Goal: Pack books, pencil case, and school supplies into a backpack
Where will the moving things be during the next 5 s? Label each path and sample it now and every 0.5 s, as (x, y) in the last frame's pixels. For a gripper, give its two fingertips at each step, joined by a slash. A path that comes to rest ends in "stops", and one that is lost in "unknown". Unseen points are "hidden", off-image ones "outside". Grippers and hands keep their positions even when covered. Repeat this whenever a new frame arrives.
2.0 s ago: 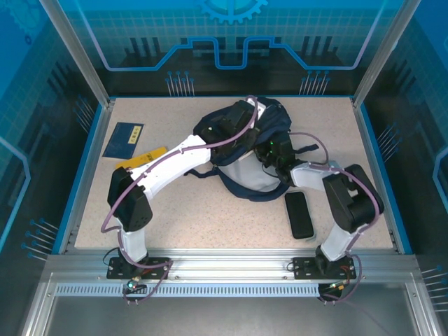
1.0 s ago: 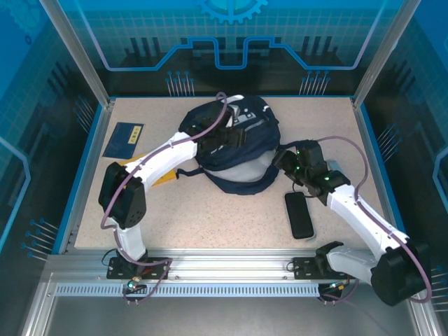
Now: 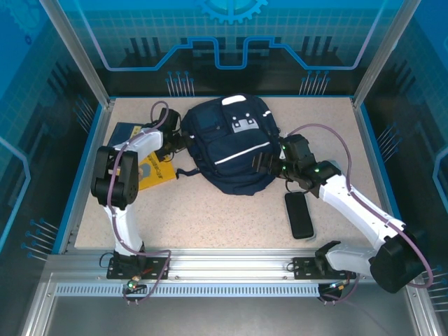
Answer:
yellow book: (146, 170) (144, 172) (148, 178) (163, 192) (171, 203) (171, 203) (171, 202) (173, 202) (174, 202) (178, 199) (184, 195)
left gripper: (193, 140)/(170, 158) (190, 148)/(167, 168) (188, 169)/(161, 192) (200, 190)/(169, 211) (197, 203)/(164, 225) (177, 200)/(150, 224) (175, 205)/(154, 226) (174, 207)/(155, 227) (174, 206)/(155, 227) (180, 198)/(159, 222) (187, 186)/(165, 215)
right gripper: (253, 160)/(257, 172) (251, 160)/(254, 171) (241, 158)/(244, 169) (235, 158)/(238, 169) (213, 163)/(217, 173) (177, 175)/(182, 183) (180, 185)/(183, 191) (181, 188)/(185, 194) (182, 187)/(186, 193) (189, 179)/(194, 185) (201, 167)/(205, 173)

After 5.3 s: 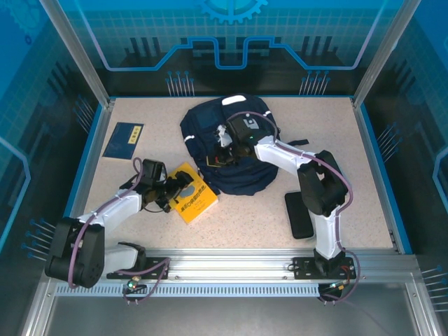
yellow book: (188, 192) (188, 192) (189, 192) (191, 191) (194, 187) (195, 182) (195, 178) (195, 179) (181, 167) (189, 143) (200, 121)
left gripper: (192, 178)/(169, 211) (187, 186)/(165, 215) (185, 191)/(164, 217) (187, 189)/(168, 215) (188, 187)/(172, 211) (188, 181)/(176, 204) (190, 174)/(182, 195) (190, 178)/(183, 194) (178, 171)/(176, 177) (184, 148)/(183, 153) (194, 128)/(193, 134)
right gripper: (207, 159)/(211, 166) (198, 172)/(202, 179) (194, 182)/(198, 188) (197, 182)/(201, 188) (202, 178)/(205, 184) (203, 177)/(206, 182) (203, 176)/(206, 181) (202, 176)/(205, 181) (200, 168)/(213, 176) (208, 148)/(217, 162) (215, 130)/(219, 149)

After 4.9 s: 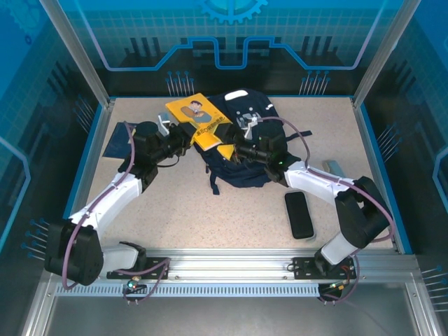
yellow book: (199, 121) (202, 121) (231, 134) (287, 144) (310, 158) (307, 159) (302, 159) (276, 160) (256, 152) (237, 136) (233, 136)
left gripper: (194, 128)/(193, 134) (196, 129)/(194, 134) (205, 137)/(193, 163) (251, 149)/(244, 164) (270, 155)/(263, 164) (262, 160)/(259, 163) (256, 154)/(254, 156) (247, 140)/(245, 142) (246, 137)/(244, 139) (239, 135)/(237, 137) (235, 134)/(233, 136)
right gripper: (215, 129)/(219, 150) (218, 132)/(221, 146) (238, 144)/(241, 148) (286, 157)/(288, 161) (306, 167)/(308, 171) (304, 168)/(306, 172) (302, 168)/(304, 172) (282, 169)/(284, 173) (261, 160)/(263, 164) (239, 143)/(242, 147) (240, 140)/(244, 158)

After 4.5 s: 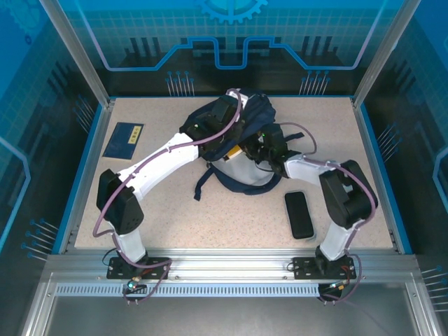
dark blue book with yellow label: (123, 141) (123, 141) (123, 141) (123, 141) (123, 141) (123, 141) (134, 149) (152, 168) (163, 182) (166, 186) (169, 189)
left gripper: (239, 135)/(237, 137) (235, 134)/(233, 136) (236, 127)/(233, 140) (193, 118)/(193, 131) (160, 124)/(145, 138) (152, 132)/(132, 151) (163, 138)/(140, 159) (184, 155)/(161, 177) (189, 169)/(166, 192) (176, 169)/(153, 194) (165, 171)/(143, 196)
right gripper: (239, 143)/(242, 147) (240, 140)/(244, 158) (256, 161)/(265, 173) (270, 166)/(274, 177) (258, 158)/(262, 168) (256, 158)/(260, 169) (257, 158)/(261, 169) (253, 162)/(257, 173) (235, 169)/(238, 180) (203, 172)/(206, 182) (178, 175)/(180, 185)

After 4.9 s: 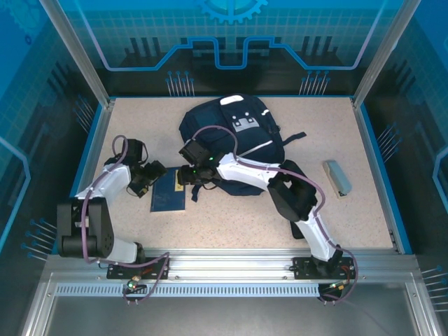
dark blue book with yellow label: (169, 189) (170, 189) (172, 189) (174, 188) (176, 187) (186, 178) (188, 174) (181, 174) (175, 157) (198, 133) (204, 125)
left gripper: (165, 169)/(143, 195) (164, 178)/(146, 199) (164, 184)/(148, 202) (167, 178)/(149, 201) (170, 173)/(149, 200) (178, 171)/(162, 196) (183, 169)/(169, 190) (173, 173)/(171, 178) (168, 158)/(167, 162) (191, 136)/(189, 141) (197, 129)/(195, 135)
right gripper: (178, 174)/(180, 184) (177, 178)/(179, 186) (176, 180)/(179, 188) (178, 177)/(181, 185) (181, 174)/(183, 183) (197, 165)/(202, 173) (200, 162)/(204, 170) (198, 157)/(214, 167) (207, 153)/(223, 167) (210, 143)/(222, 160) (216, 137)/(223, 155)

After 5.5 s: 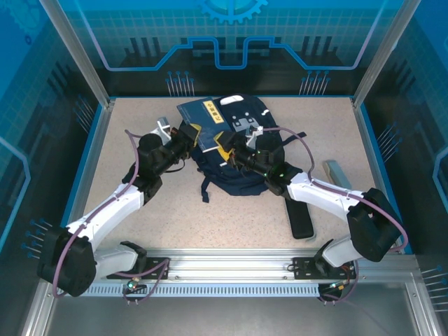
dark blue book with yellow label: (206, 125) (219, 134) (269, 133) (296, 139) (307, 150) (305, 156) (301, 159) (296, 163) (264, 158) (243, 144) hidden
left gripper: (199, 127)/(195, 140) (205, 132)/(198, 155) (237, 146)/(233, 161) (255, 157)/(251, 167) (264, 165)/(258, 173) (260, 160)/(255, 166) (253, 152)/(249, 156) (246, 144)/(243, 146) (244, 142)/(242, 144) (241, 139)/(239, 141) (236, 136)/(234, 138)
right gripper: (216, 137)/(220, 150) (229, 144)/(232, 148) (270, 145)/(272, 149) (295, 150)/(296, 155) (308, 159)/(310, 164) (307, 164)/(309, 168) (303, 167)/(306, 171) (300, 170)/(302, 174) (273, 162)/(275, 167) (250, 149)/(253, 154) (241, 143)/(243, 152)

